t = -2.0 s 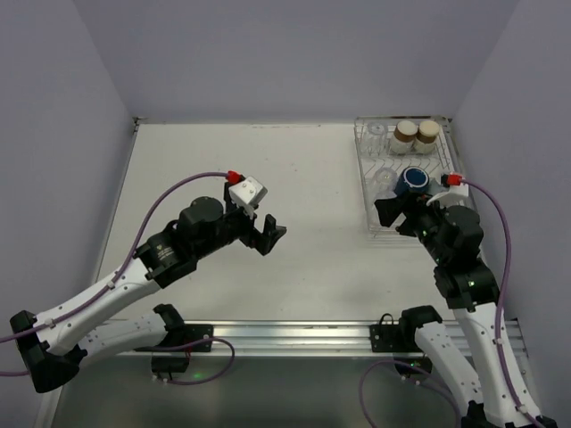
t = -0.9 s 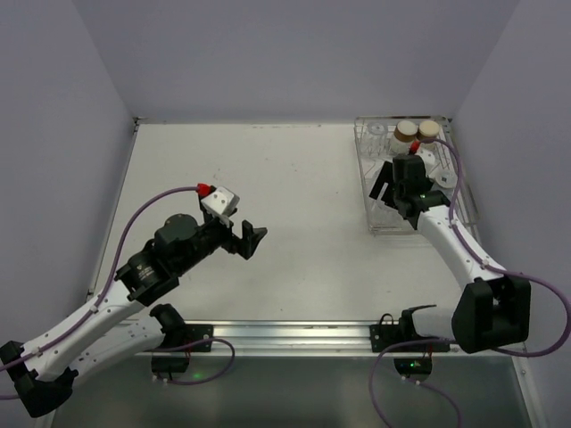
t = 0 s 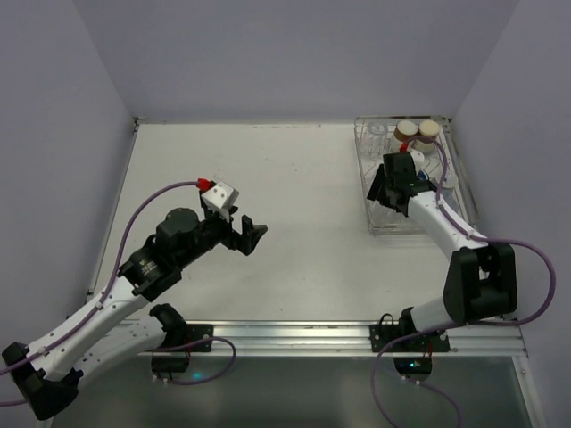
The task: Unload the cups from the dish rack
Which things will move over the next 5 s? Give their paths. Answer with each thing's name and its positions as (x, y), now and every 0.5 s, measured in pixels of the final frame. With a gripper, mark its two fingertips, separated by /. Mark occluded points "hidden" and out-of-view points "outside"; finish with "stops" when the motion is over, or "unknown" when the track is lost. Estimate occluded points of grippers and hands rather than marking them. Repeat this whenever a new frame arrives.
clear glass tumbler: (385, 211) (366, 183) (320, 195) (306, 200) (261, 184) (204, 199) (203, 203) (203, 203) hidden (203, 203) (203, 203)
robot's left gripper: (239, 209)/(266, 227) (272, 209)/(289, 223) (299, 206)/(306, 215) (304, 209)/(304, 209) (267, 190)/(267, 190) (219, 204)/(219, 204) (201, 205)/(227, 206) (216, 167)/(248, 173) (243, 206)/(265, 226) stops
robot's right gripper: (377, 195)/(398, 203) (368, 175)/(388, 182) (326, 190)/(331, 191) (314, 195)/(314, 198) (318, 209)/(331, 214) (327, 221)/(347, 223) (330, 220)/(352, 221) (350, 211)/(371, 215) (407, 193)/(428, 206) (408, 195)/(432, 207) (403, 201)/(423, 211)

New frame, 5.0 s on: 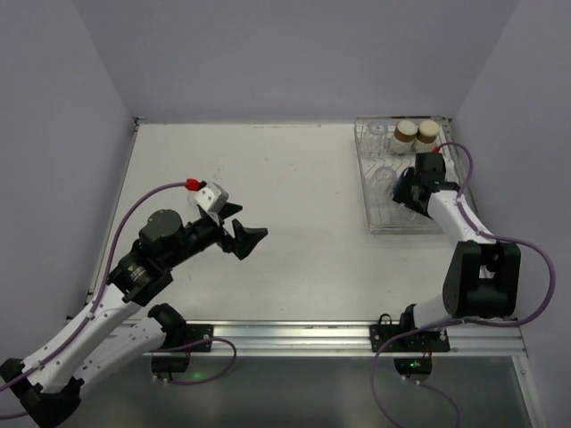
clear glass tumbler: (413, 209) (401, 194) (338, 202) (305, 214) (287, 201) (260, 180) hidden (234, 202) stops
robot's left gripper: (244, 208)/(267, 230) (253, 211)/(275, 231) (283, 217)/(298, 226) (299, 215)/(305, 221) (295, 208)/(295, 208) (264, 188)/(265, 188) (243, 208)/(244, 208) (238, 201)/(256, 206) (255, 168)/(281, 178) (252, 222)/(269, 242) (251, 226)/(270, 248)
robot's right gripper: (403, 201)/(423, 211) (399, 183)/(421, 193) (337, 199)/(350, 204) (308, 211)/(313, 215) (301, 212)/(307, 217) (320, 222)/(337, 224) (324, 226)/(343, 226) (326, 229)/(346, 230) (348, 212)/(361, 216) (416, 196)/(431, 208) (436, 198)/(457, 216)

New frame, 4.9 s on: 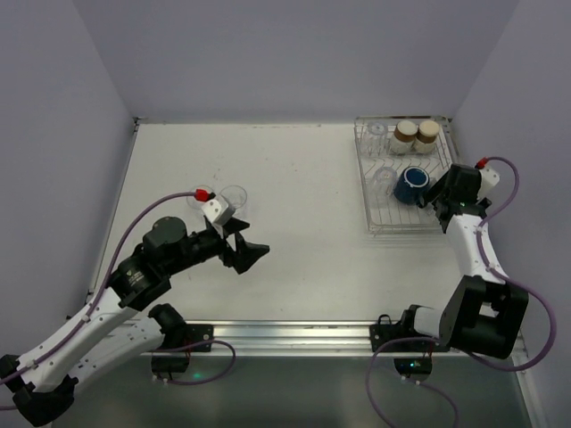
clear glass tumbler: (443, 210) (443, 210) (441, 200) (395, 194) (344, 206) (318, 219) (291, 185) hidden hidden (201, 187) (201, 190)
robot's left gripper: (251, 225)/(269, 247) (252, 226)/(271, 248) (253, 227)/(272, 247) (265, 225)/(282, 243) (302, 226)/(312, 233) (313, 226)/(316, 229) (299, 195)/(299, 195) (212, 181)/(213, 181) (208, 188)/(209, 188) (212, 190)/(213, 190) (209, 191)/(217, 192)
robot's right gripper: (437, 198)/(458, 216) (435, 200)/(454, 216) (445, 189)/(463, 205) (407, 182)/(425, 195) (344, 198)/(351, 201) (327, 217)/(330, 218) (318, 224)/(323, 227) (325, 230)/(339, 232) stops

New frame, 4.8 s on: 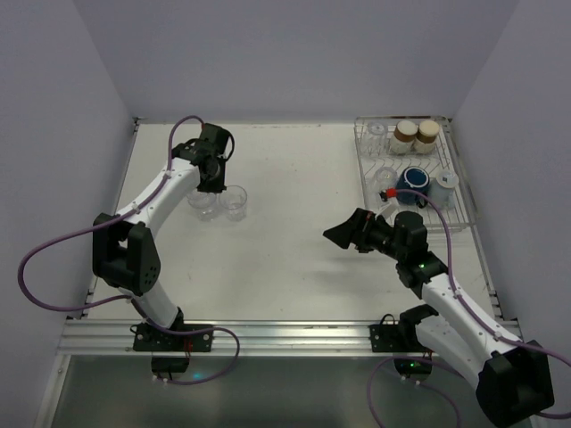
clear glass tumbler: (384, 183) (384, 183) (384, 183) (384, 183) (384, 183) (383, 181) (375, 175) (338, 186) (305, 191) (289, 184) (234, 185)
robot's left gripper: (211, 191)/(215, 192) (201, 187)/(219, 188) (211, 167)/(246, 172) (237, 198)/(265, 215) (242, 203)/(269, 221) (241, 202)/(268, 221) (256, 205)/(280, 223) (298, 200)/(313, 212) (311, 198)/(311, 199) (280, 173)/(283, 173) (240, 189)/(242, 190)
robot's right gripper: (325, 232)/(342, 235) (326, 232)/(344, 235) (346, 192)/(361, 196) (382, 173)/(403, 181) (375, 171)/(400, 178) (375, 174)/(396, 179) (386, 155)/(408, 164) (336, 182)/(346, 188) (312, 185)/(313, 191) (311, 203)/(320, 211) (320, 215)/(337, 221)

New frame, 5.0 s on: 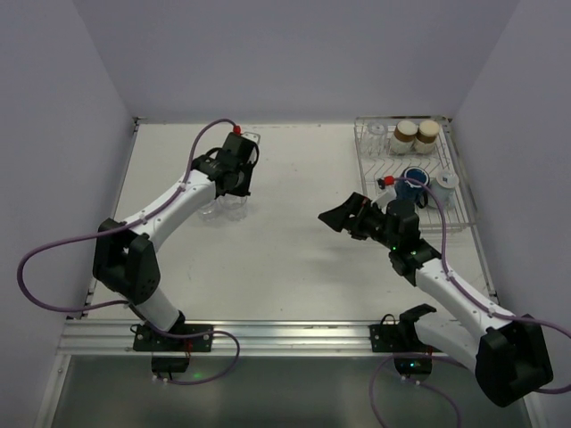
pale grey-blue mug: (442, 189) (442, 189) (442, 189) (442, 189) (442, 189) (442, 189) (442, 189) (440, 188) (445, 172) (419, 173) (363, 188)
robot's left gripper: (240, 190)/(242, 190) (242, 194)/(245, 195) (235, 194)/(252, 199) (238, 167)/(268, 175) (247, 203)/(270, 223) (244, 213)/(267, 234) (242, 212)/(266, 232) (241, 211)/(265, 231) (242, 212)/(266, 232) (266, 217)/(285, 235) (307, 203)/(322, 213)
robot's right gripper: (320, 215)/(338, 221) (320, 217)/(338, 223) (324, 210)/(344, 216) (357, 179)/(377, 185) (426, 167)/(449, 186) (438, 165)/(463, 183) (436, 169)/(458, 183) (437, 175)/(455, 185) (450, 156)/(469, 169) (432, 160)/(449, 175) (374, 173)/(383, 183)

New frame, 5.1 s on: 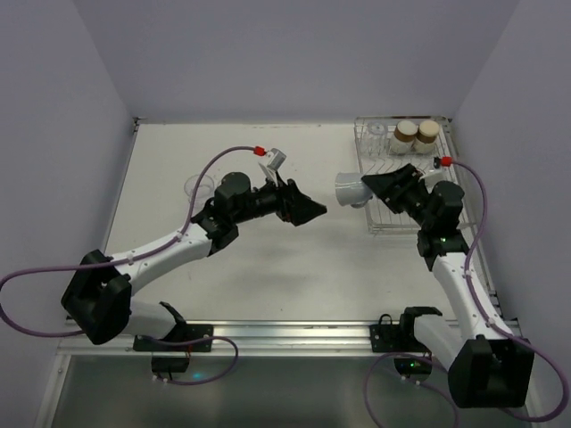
pale grey-blue mug: (354, 190) (329, 192) (312, 173) (285, 177) (276, 189) stops
dark blue mug: hidden (410, 186) (410, 186) (410, 186) (410, 186) (410, 186) (410, 186) (410, 186) (410, 186) (409, 186) (398, 168)
robot's left gripper: (311, 199)/(326, 209) (327, 196)/(330, 198) (317, 184)/(318, 184) (294, 184)/(295, 184) (282, 201)/(283, 202) (275, 193)/(287, 201) (287, 160)/(317, 177) (256, 198)/(283, 219) (258, 200)/(285, 222) (263, 202)/(288, 224) (293, 203)/(313, 223)
robot's right gripper: (365, 177)/(373, 186) (339, 183)/(343, 191) (332, 189)/(340, 200) (341, 203)/(358, 211) (343, 205)/(361, 212) (347, 205)/(367, 213) (376, 175)/(403, 187) (404, 174)/(433, 185) (398, 177)/(426, 184) (398, 178)/(423, 185) (396, 154)/(419, 166)

